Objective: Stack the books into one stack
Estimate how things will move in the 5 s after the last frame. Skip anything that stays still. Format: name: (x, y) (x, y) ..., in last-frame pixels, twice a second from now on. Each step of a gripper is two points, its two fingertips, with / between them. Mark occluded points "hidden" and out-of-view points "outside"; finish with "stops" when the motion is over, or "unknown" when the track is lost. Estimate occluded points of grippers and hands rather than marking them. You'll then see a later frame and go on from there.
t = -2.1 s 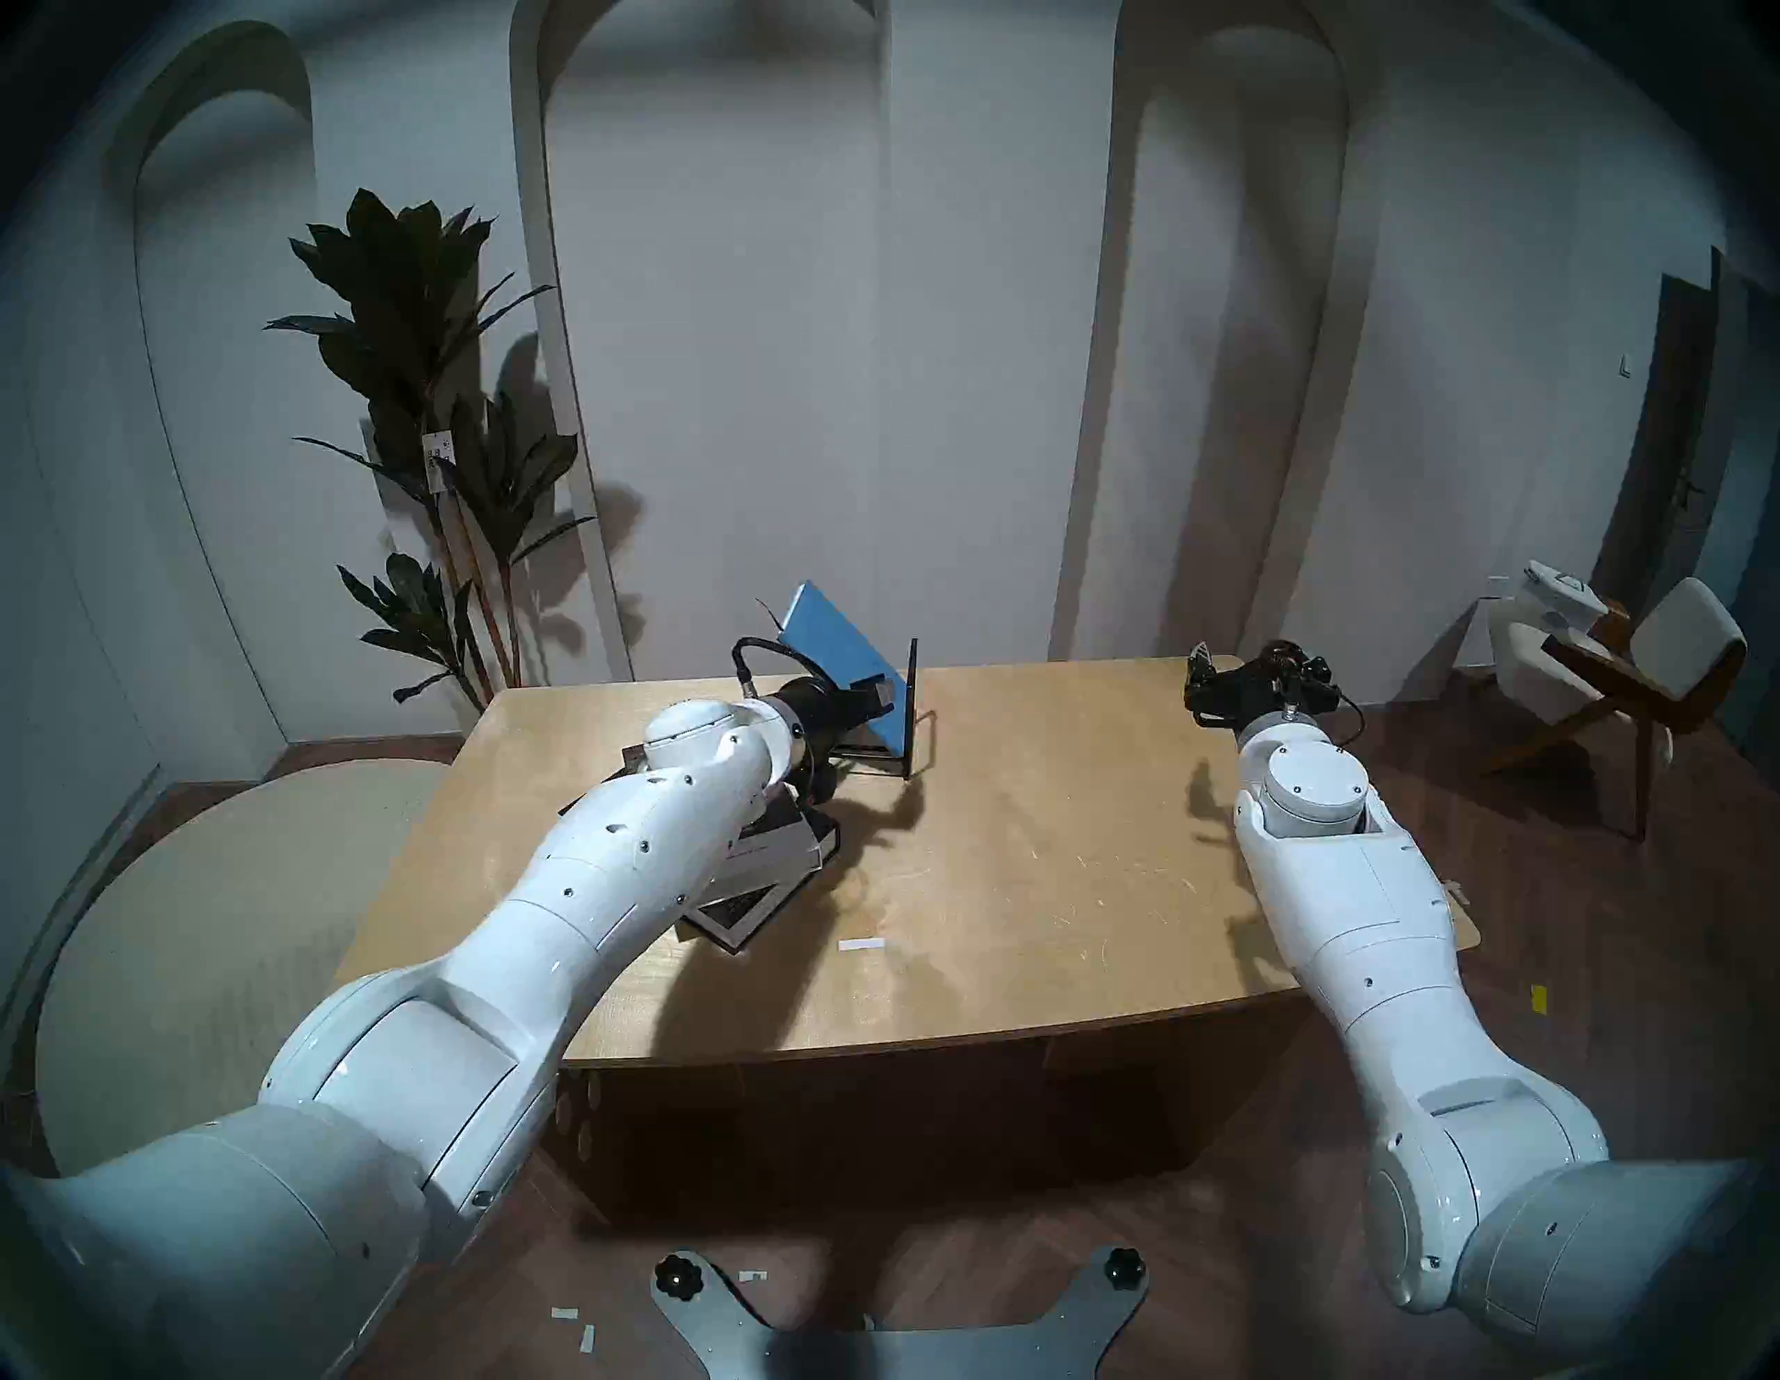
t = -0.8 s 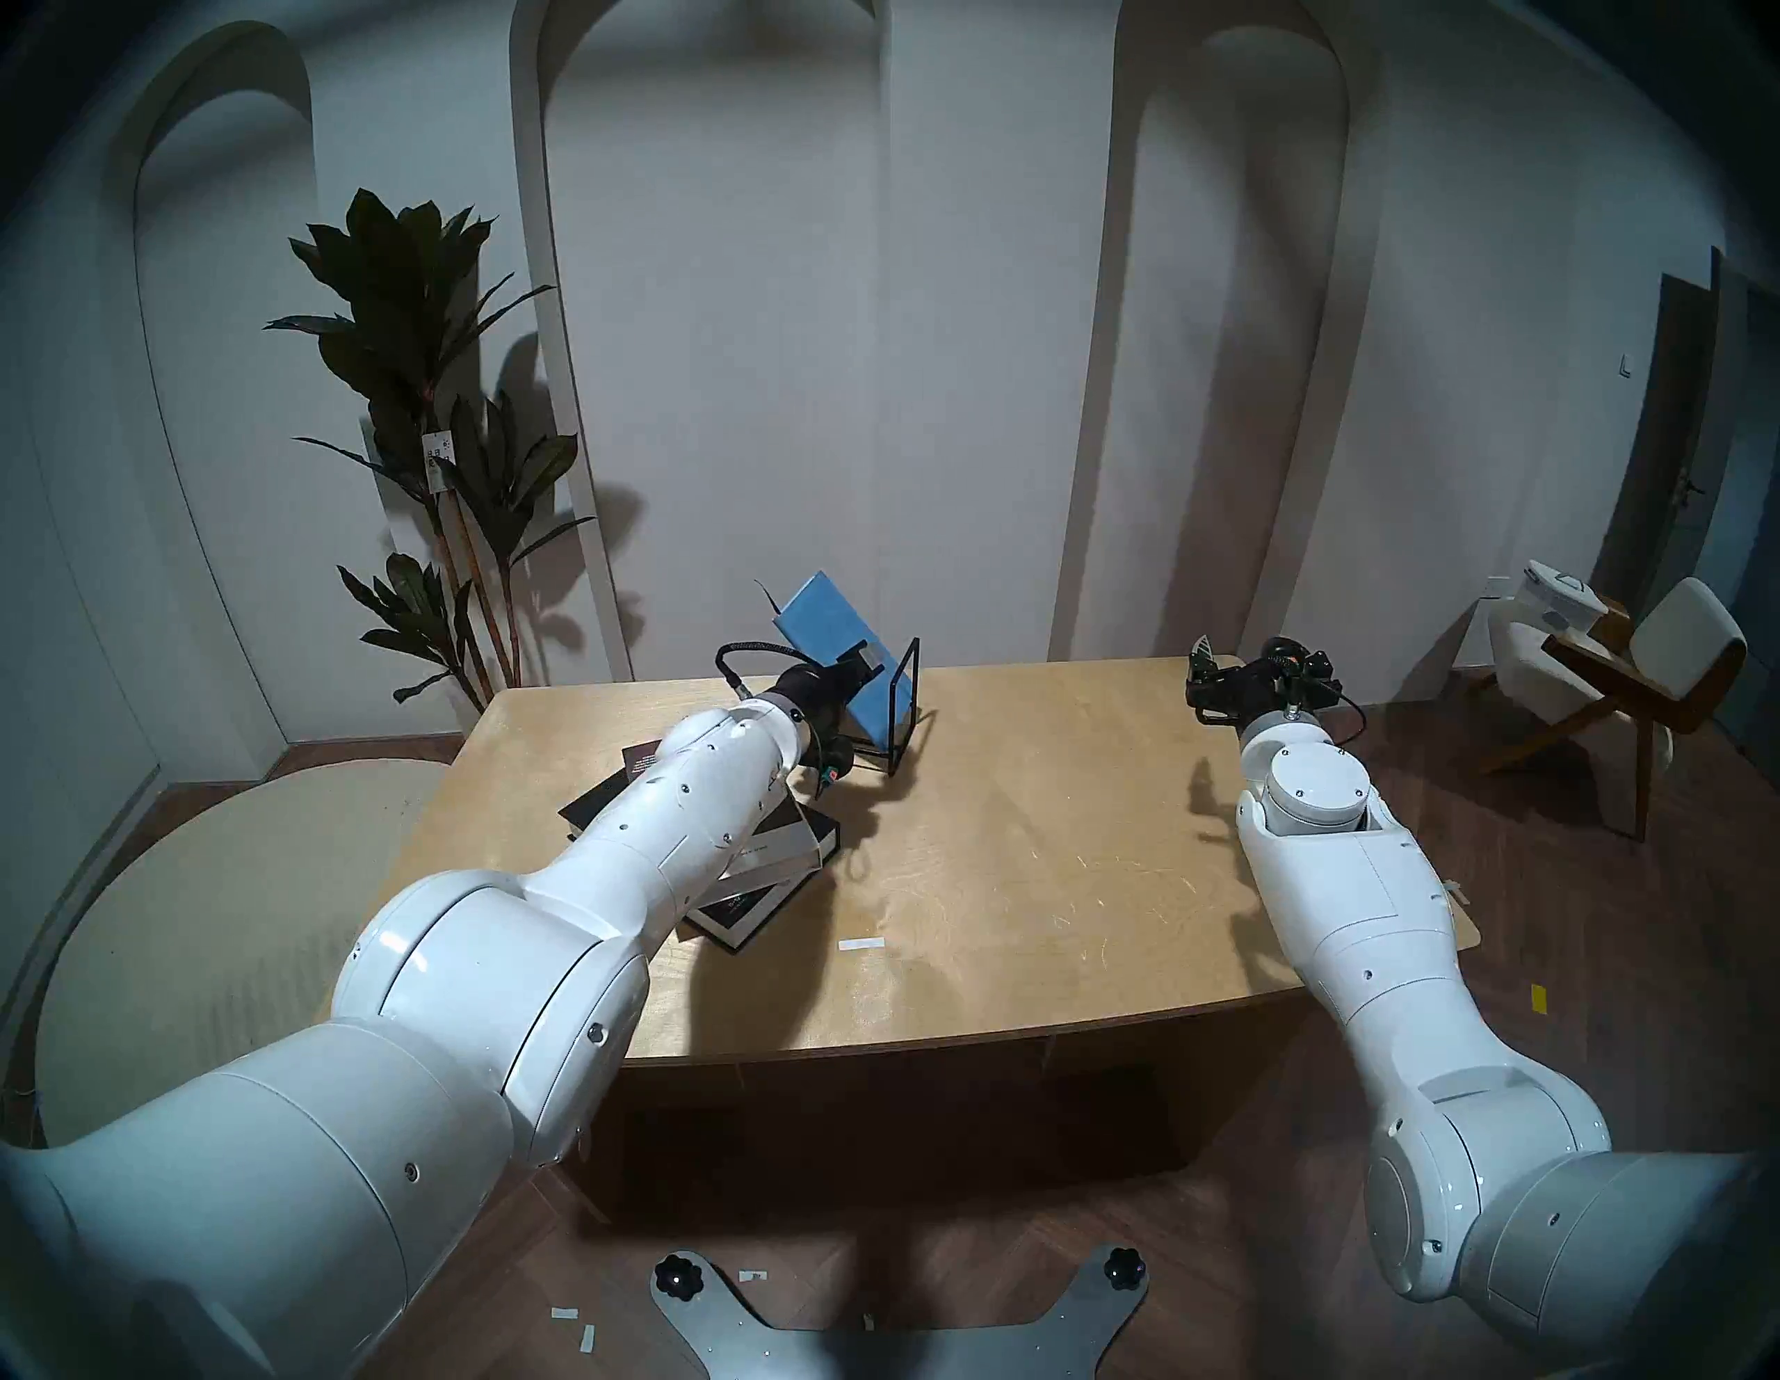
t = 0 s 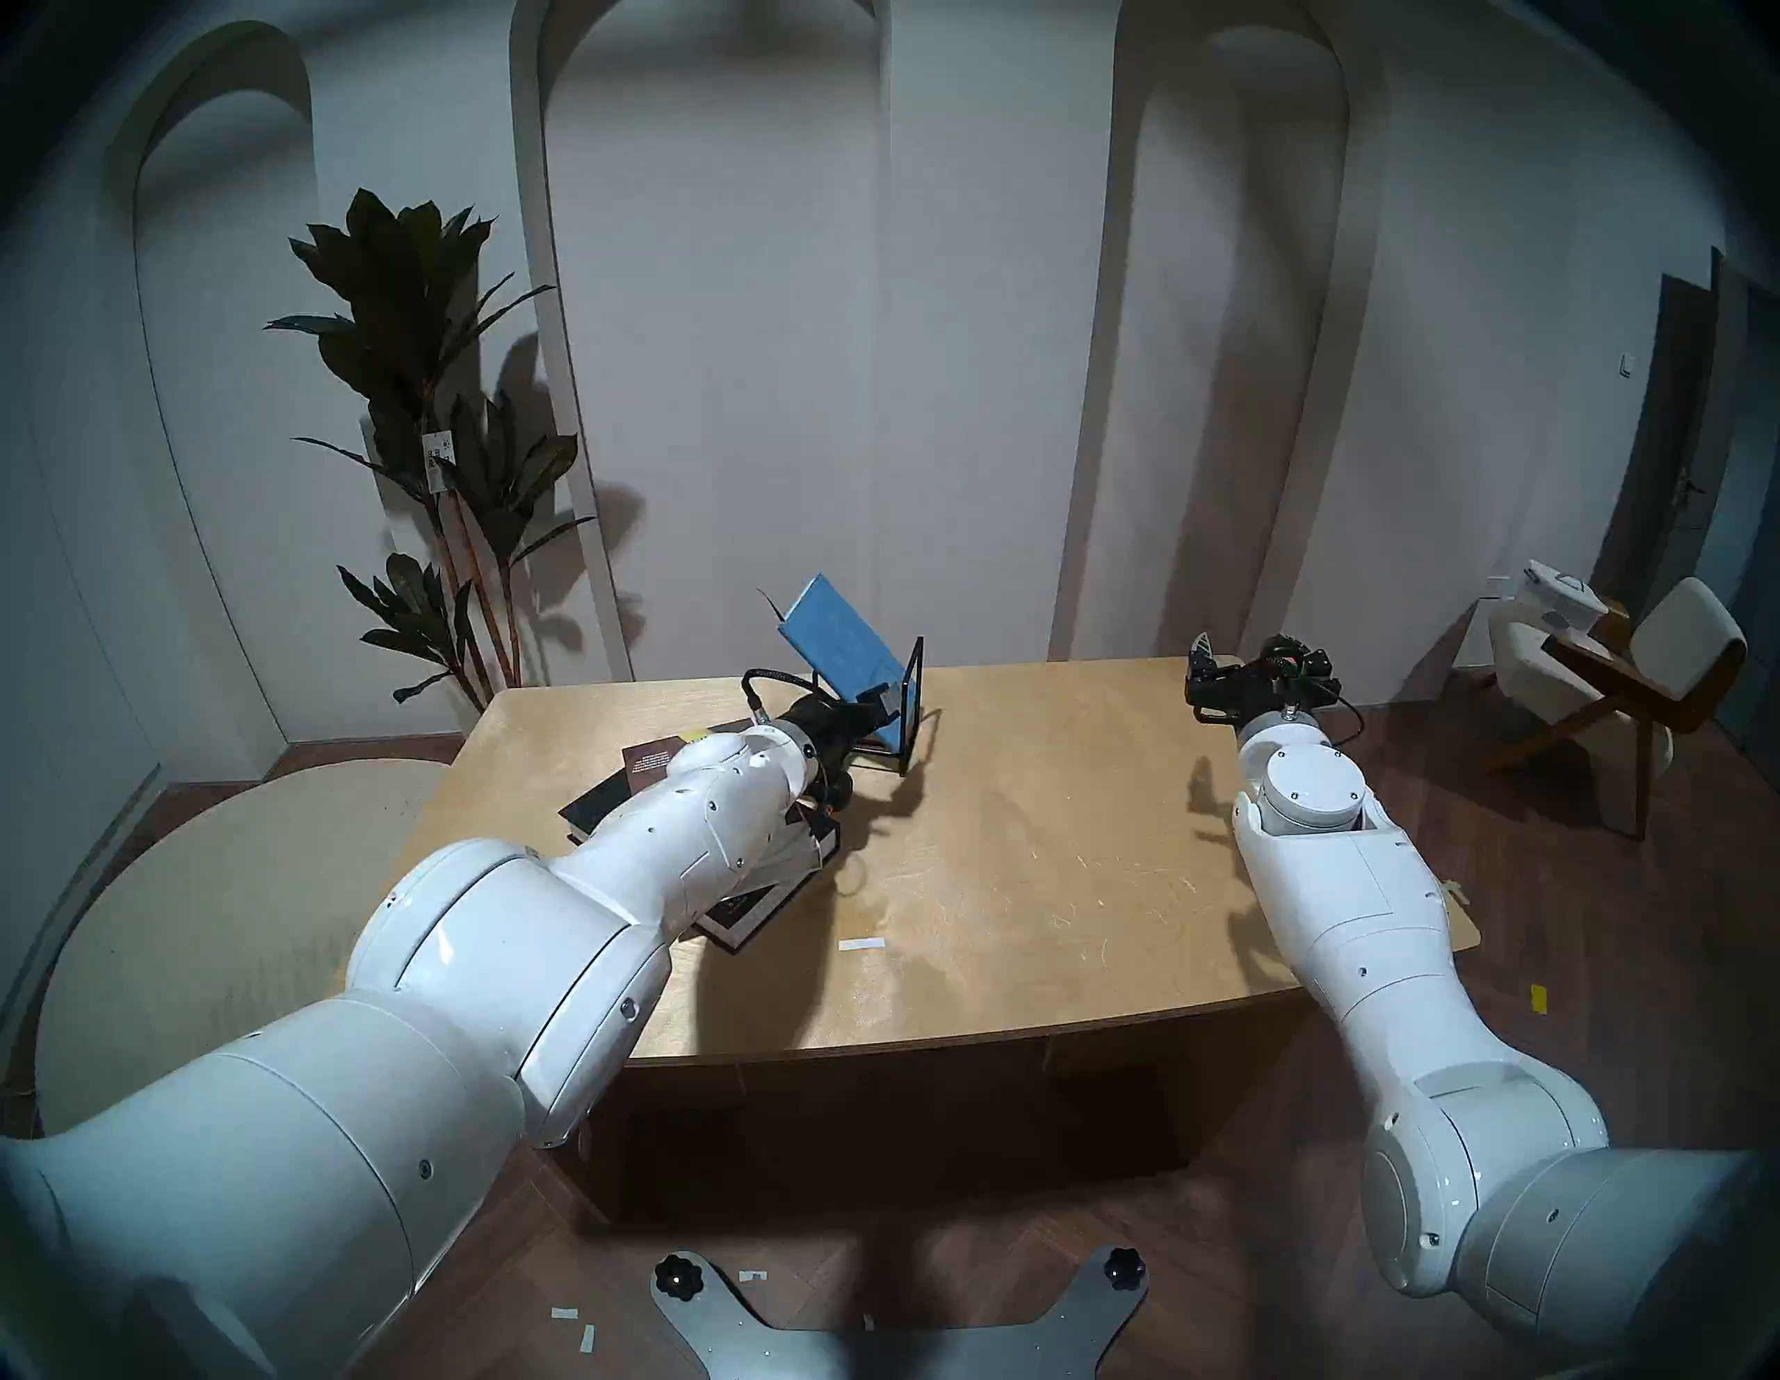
blue book: (845, 662) (848, 662) (858, 656) (869, 650) (834, 621) (789, 588) (732, 536) (677, 499) (671, 545) (693, 626) (693, 651)
robot's left gripper: (886, 688)/(834, 705) (892, 666)/(841, 690) (870, 688)/(862, 694) (869, 679)/(868, 680) (868, 623)/(867, 625) (801, 578)/(800, 579) (722, 589)/(721, 590) (658, 531)/(657, 532) (644, 563)/(644, 564) (656, 645)/(656, 646) (632, 720)/(632, 722)
robot's right gripper: (1263, 629)/(1193, 631) (1262, 629)/(1192, 630) (1262, 631)/(1192, 632) (1235, 641)/(1166, 642) (1224, 642)/(1155, 643) (1231, 643)/(1164, 643) (1216, 645)/(1149, 645) (1200, 648)/(1133, 651) (1182, 649)/(1115, 655) (1168, 651)/(1102, 660) (1164, 651)/(1099, 661)

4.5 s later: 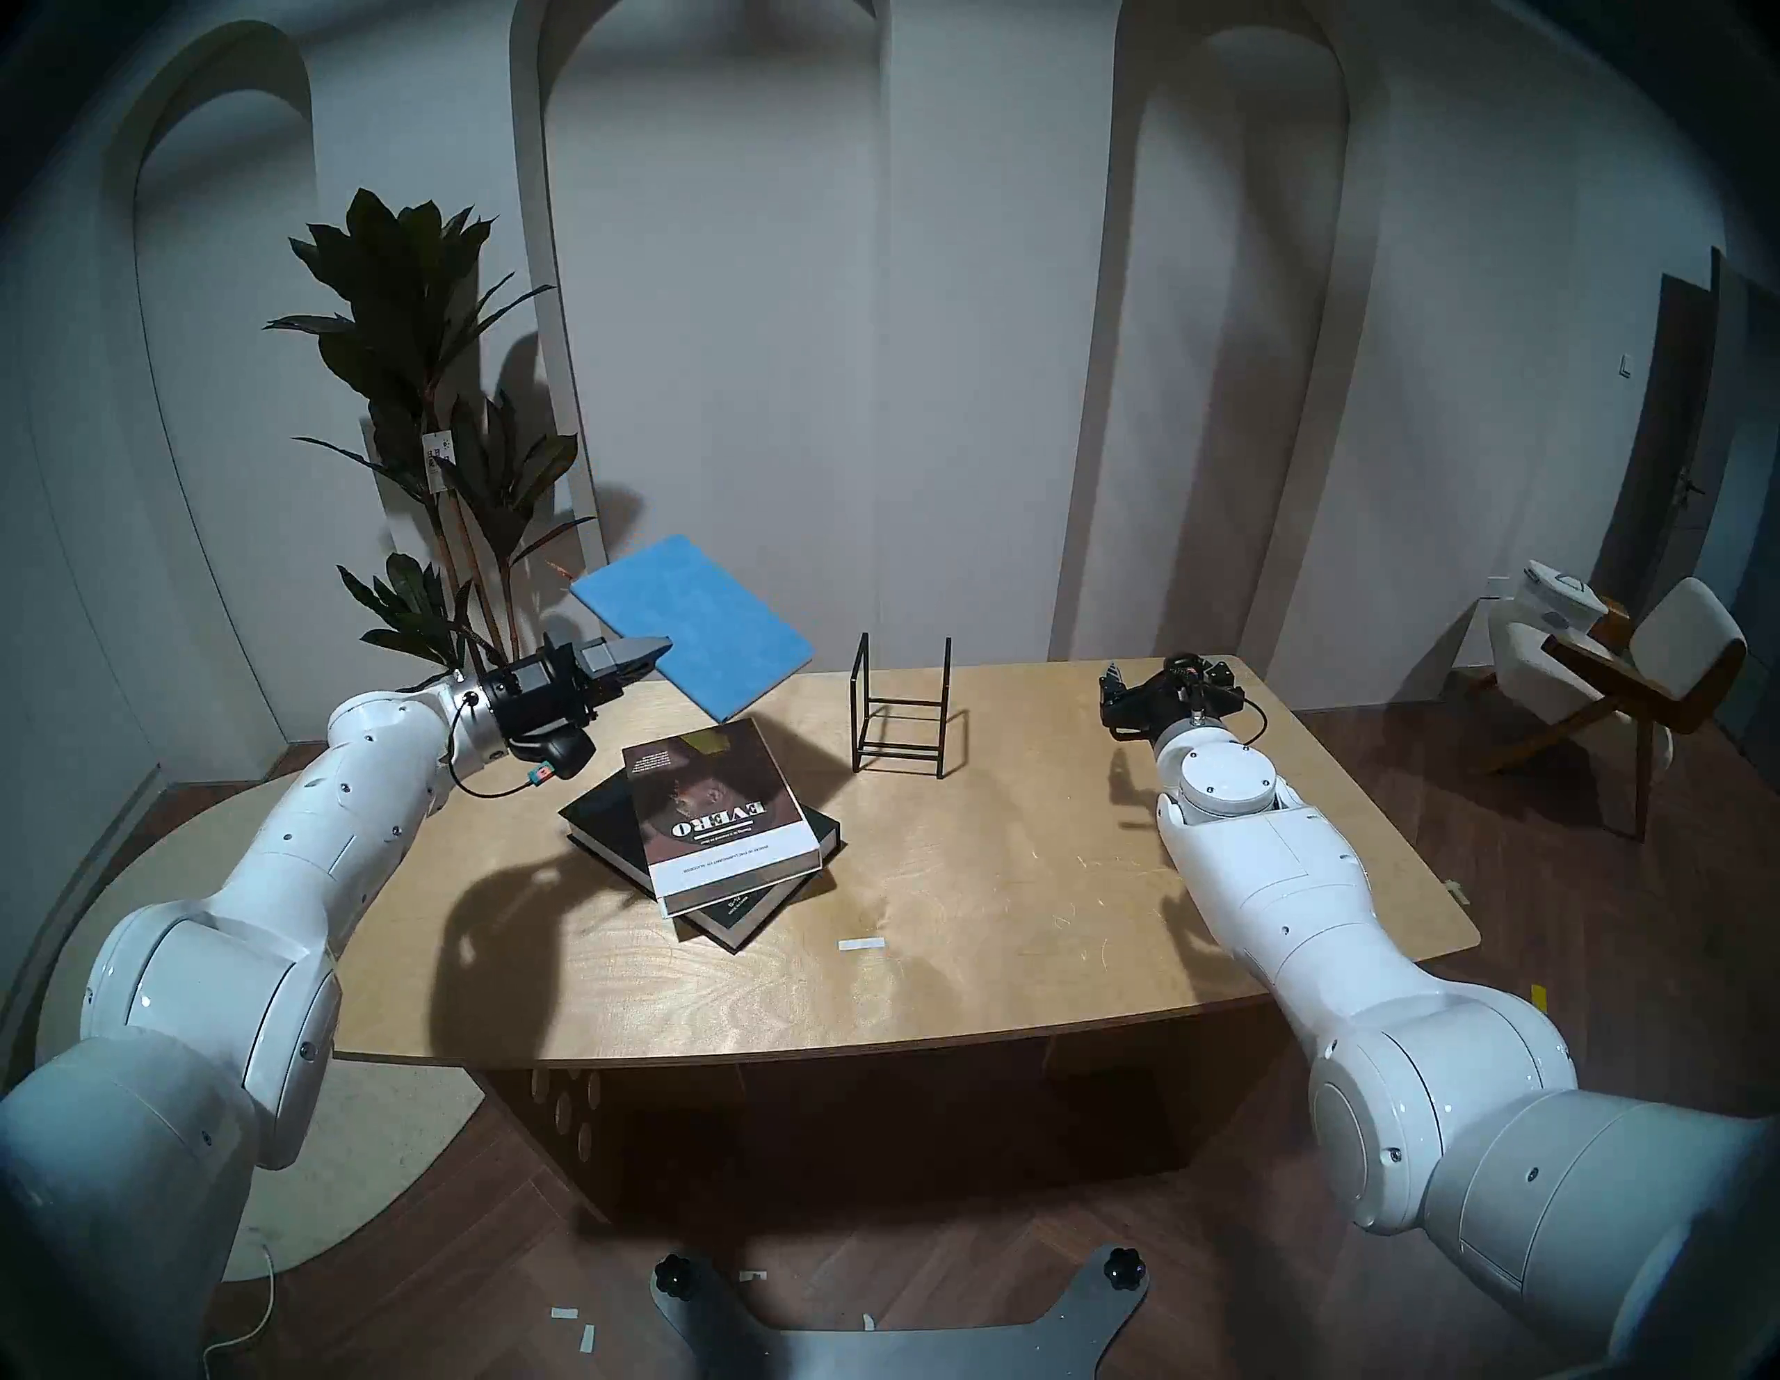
blue book: (693, 626) (693, 651) (693, 677) (704, 686) (733, 707) (716, 725) (701, 757) (690, 789) (681, 806) stops
brown and white book: (718, 815) (718, 815) (718, 815) (718, 815) (718, 815) (718, 815) (708, 818) (687, 826) (679, 845) (677, 850) (662, 860)
robot's left gripper: (656, 645)/(656, 646) (632, 720)/(632, 722) (643, 702)/(643, 704) (654, 705)/(654, 707) (693, 724)/(693, 727) (671, 736)/(671, 738) (668, 769)/(668, 772) (658, 760)/(632, 812) (669, 821)/(625, 852) (672, 842)/(620, 841) (661, 855)/(613, 835)

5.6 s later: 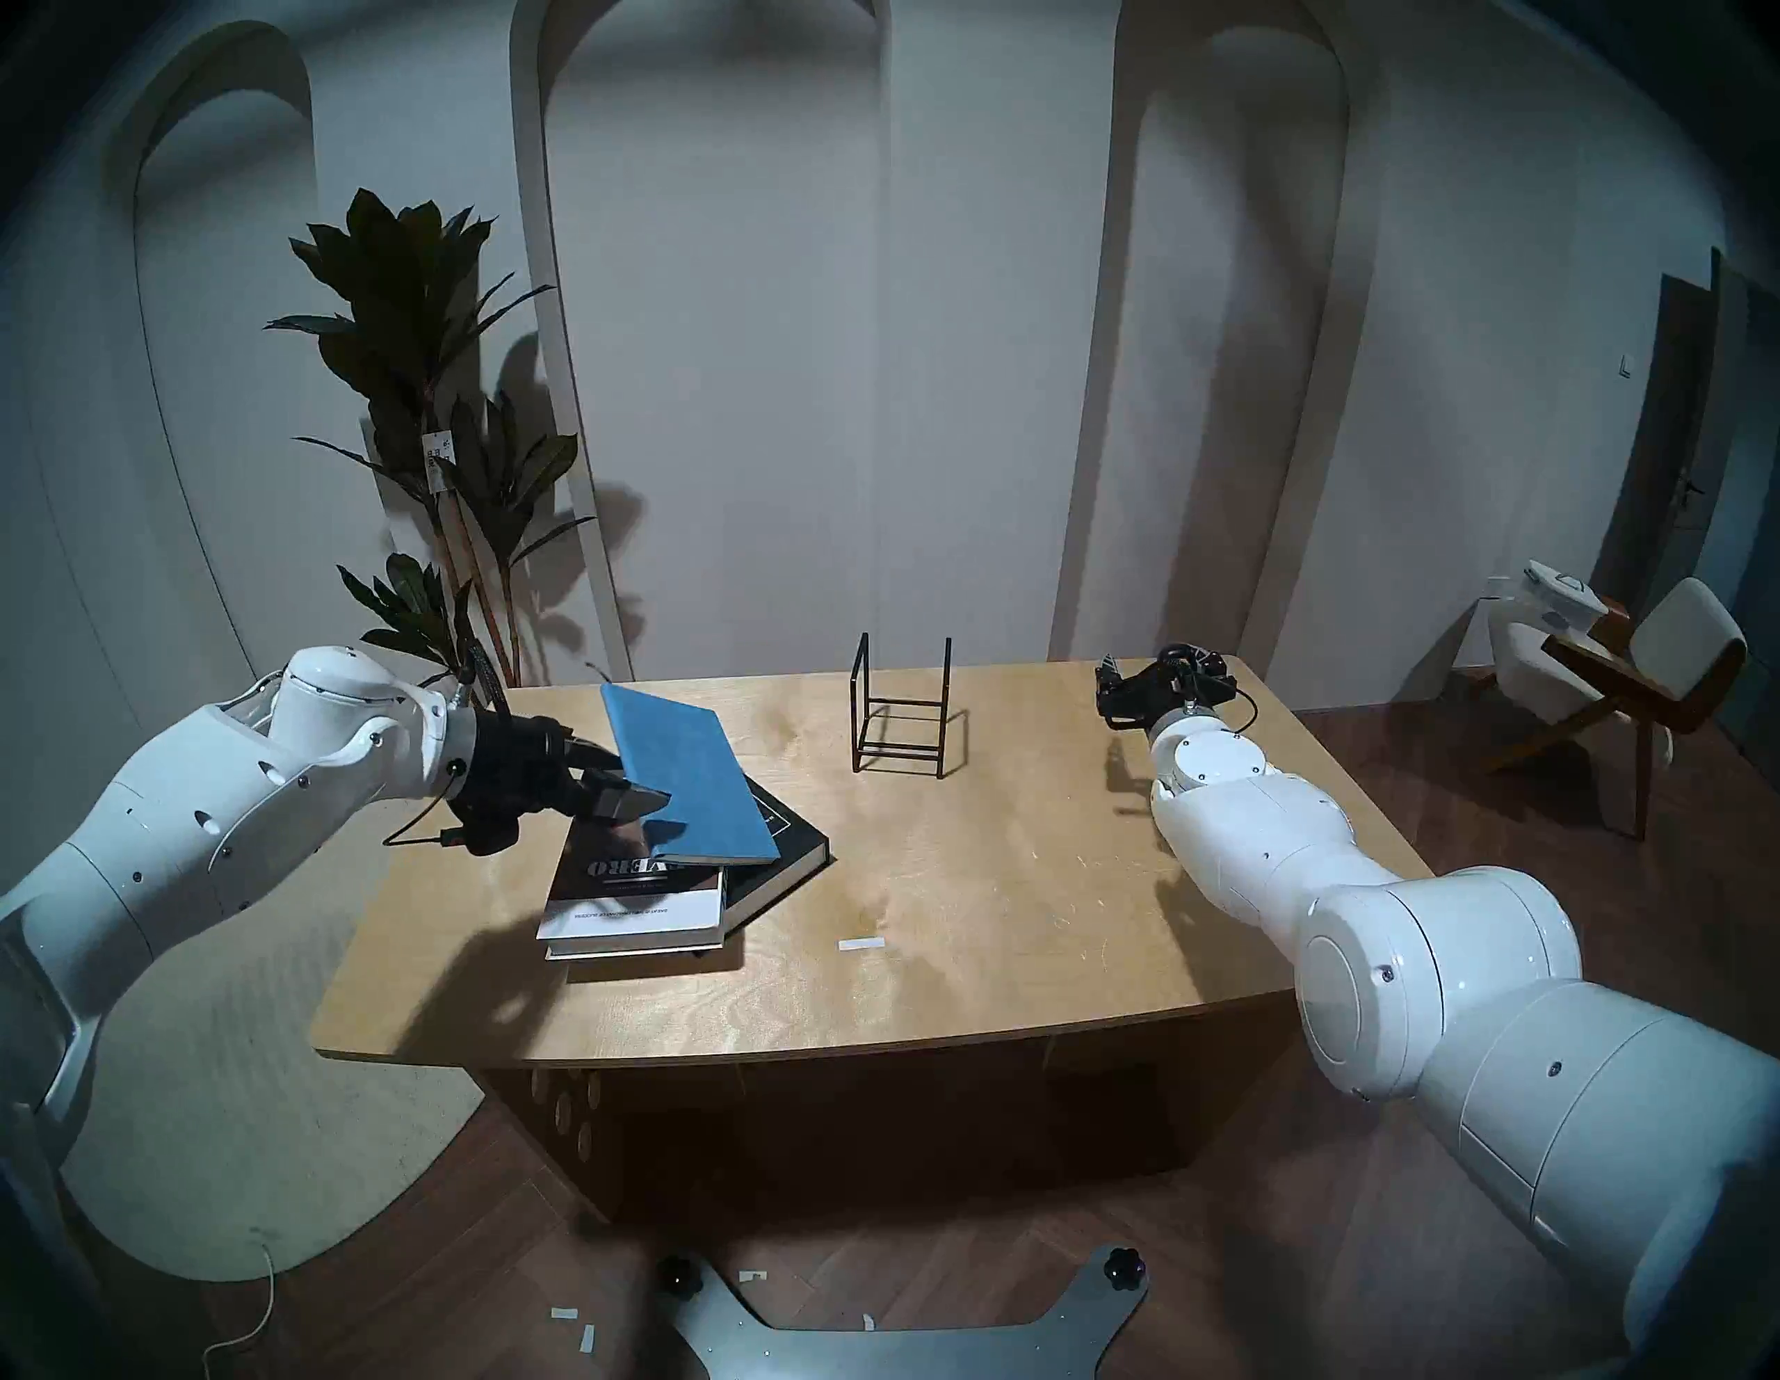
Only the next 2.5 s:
blue book: (684, 779) (690, 815) stops
robot's left gripper: (654, 807)/(616, 774) (573, 849)/(532, 820) (613, 665)/(575, 651) (687, 547)/(671, 565) (671, 519)/(647, 551) (656, 510)/(631, 549)

